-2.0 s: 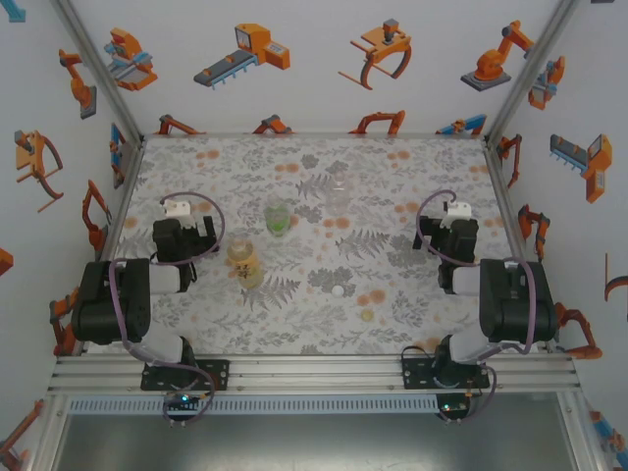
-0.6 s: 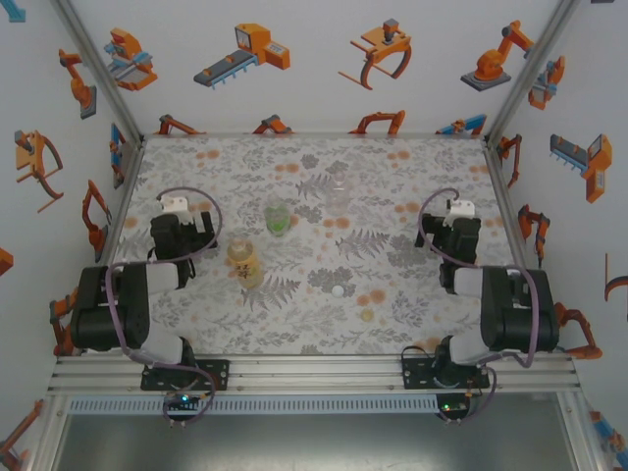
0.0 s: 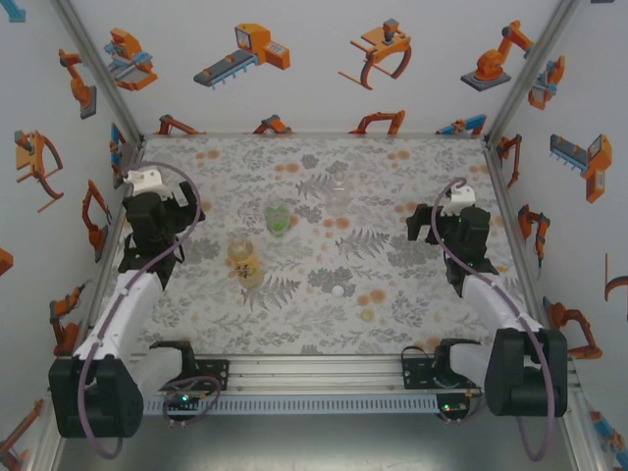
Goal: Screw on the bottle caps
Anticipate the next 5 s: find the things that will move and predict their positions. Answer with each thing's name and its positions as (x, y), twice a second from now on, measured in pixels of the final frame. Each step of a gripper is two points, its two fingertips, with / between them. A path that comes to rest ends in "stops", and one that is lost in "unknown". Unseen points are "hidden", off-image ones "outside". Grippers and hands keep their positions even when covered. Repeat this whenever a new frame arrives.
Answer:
yellow-labeled bottle: (245, 262) (245, 262) (245, 262) (245, 262) (244, 265) (251, 259) (283, 219) (268, 217) (251, 215) (238, 213) (238, 211)
robot's left gripper: (155, 195)/(191, 186) (148, 186)/(188, 181) (151, 195)/(191, 193) (146, 198)/(187, 195) (144, 199)/(185, 195) (169, 193)/(206, 197) (209, 190)/(233, 213) (242, 206)/(254, 239) (242, 206)/(255, 239) (245, 212)/(253, 235) (248, 214)/(254, 233)
robot's right gripper: (414, 206)/(443, 206) (327, 233)/(341, 208) (258, 256)/(263, 226) (233, 261)/(235, 232) (230, 263)/(230, 243) (235, 251)/(239, 233) (269, 206)/(281, 189) (262, 186)/(274, 172) (229, 196)/(239, 182) stops

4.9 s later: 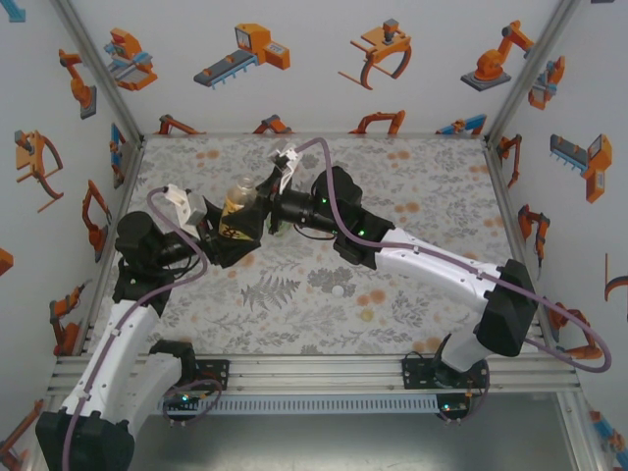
robot's right gripper: (227, 199)/(238, 185) (264, 193)/(290, 165) (343, 209)/(372, 202) (361, 276)/(383, 274) (357, 300)/(376, 299) (353, 297)/(370, 296) (354, 298)/(371, 297) stops

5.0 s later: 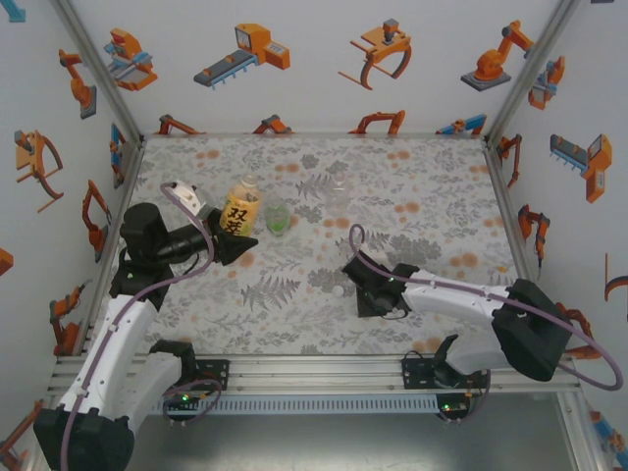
yellow-labeled bottle: (239, 211) (240, 211) (241, 211) (241, 211) (242, 212) (242, 212) (243, 213) (243, 213) (244, 213) (247, 215) (258, 229)
robot's left gripper: (245, 213)/(253, 229) (245, 213)/(254, 229) (246, 214)/(255, 230) (247, 214)/(256, 230) (247, 214)/(256, 230) (248, 215)/(257, 231) (249, 216)/(257, 232) (249, 216)/(257, 232) (249, 217)/(258, 233) (249, 216)/(258, 232) (266, 230)/(273, 249)
robot's right gripper: (359, 298)/(366, 297) (363, 293)/(370, 294) (378, 297)/(390, 300) (380, 298)/(398, 302) (377, 295)/(393, 297) (376, 300)/(391, 301) (375, 300)/(388, 301) (374, 300)/(388, 301) (374, 301)/(387, 302) (375, 298)/(386, 299) (354, 266)/(365, 263)

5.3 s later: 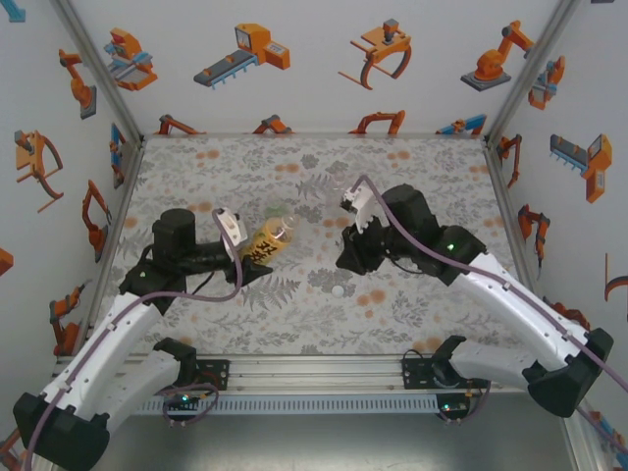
yellow-labeled bottle: (266, 242) (268, 256) (272, 259) (276, 261) (280, 263) (279, 265) (279, 266) (275, 264) (271, 260) (269, 257) (271, 255)
yellow bottle cap: hidden (328, 245) (323, 248) (318, 250) (314, 252) (312, 254) (310, 255) (306, 253) (300, 249) (296, 245) (300, 243)
robot's left gripper: (269, 241)/(275, 261) (269, 251)/(272, 274) (274, 259)/(276, 282) (276, 259)/(278, 281) (276, 261)/(277, 283) (276, 262)/(278, 284) (277, 264)/(279, 286) (273, 261)/(276, 283) (266, 256)/(271, 277) (261, 255)/(267, 276) (265, 251)/(271, 272)
robot's right gripper: (331, 247)/(338, 239) (317, 242)/(319, 228) (306, 245)/(306, 231) (305, 252)/(304, 238) (304, 252)/(303, 238) (302, 252)/(300, 238) (302, 256)/(300, 242) (298, 249)/(297, 236) (292, 231)/(297, 225) (294, 222)/(302, 226) (290, 217)/(302, 226)

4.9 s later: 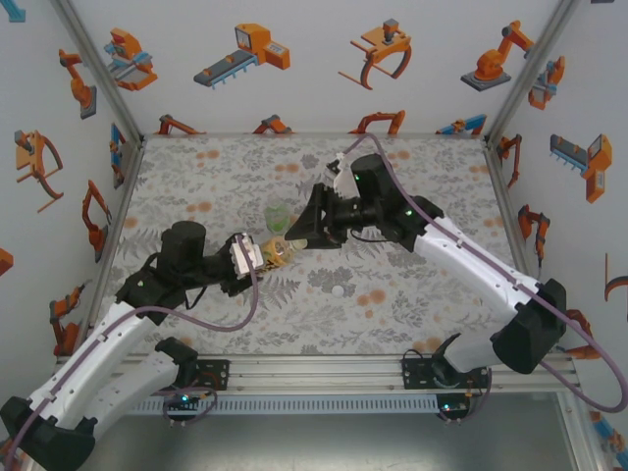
yellow bottle cap: (299, 243) (302, 244) (304, 246) (308, 252) (308, 253) (309, 253) (309, 252) (305, 251) (299, 249) (294, 244) (288, 239)
robot's left gripper: (265, 251)/(271, 273) (269, 251)/(274, 273) (273, 254)/(277, 276) (277, 260)/(280, 283) (277, 261)/(280, 283) (278, 262)/(280, 284) (277, 262)/(280, 284) (271, 256)/(275, 277) (269, 258)/(273, 280) (272, 259)/(275, 281) (257, 246)/(264, 268)
robot's right gripper: (290, 218)/(301, 226) (297, 214)/(310, 215) (307, 223)/(316, 207) (313, 258)/(307, 229) (306, 267)/(300, 245) (305, 265)/(299, 245) (302, 259)/(299, 243) (293, 238)/(297, 227) (293, 236)/(297, 229) (294, 240)/(298, 231) (283, 216)/(290, 216)

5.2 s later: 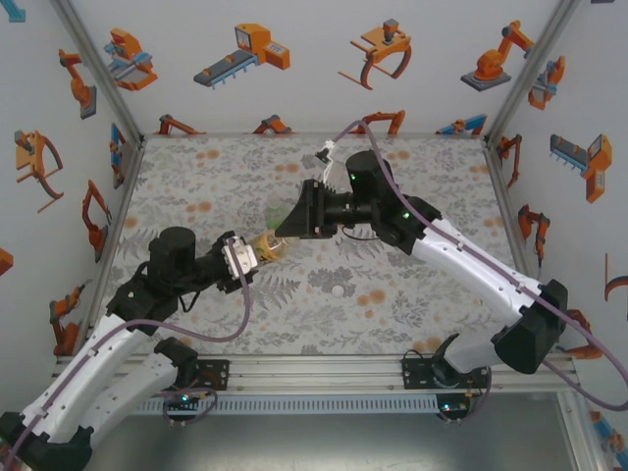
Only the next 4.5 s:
yellow-labeled bottle: (261, 250) (266, 253) (272, 256) (275, 258) (276, 259) (277, 259) (272, 257) (267, 255) (270, 253) (276, 252)
yellow bottle cap: (286, 236) (293, 241) (300, 246) (304, 249) (305, 249) (306, 249) (300, 246) (291, 240) (295, 239) (301, 239)
robot's left gripper: (257, 244)/(265, 266) (264, 246)/(271, 268) (271, 251)/(276, 274) (274, 254)/(278, 278) (275, 255)/(278, 278) (275, 256)/(278, 279) (270, 253)/(275, 275) (265, 251)/(271, 273) (270, 250)/(276, 272) (274, 250)/(280, 272)
robot's right gripper: (278, 212)/(287, 215) (279, 208)/(294, 210) (309, 240)/(313, 211) (307, 260)/(300, 232) (300, 263)/(292, 240) (298, 259)/(292, 243) (289, 242)/(290, 228) (285, 219)/(293, 218) (290, 216)/(306, 221) (302, 201)/(324, 201)

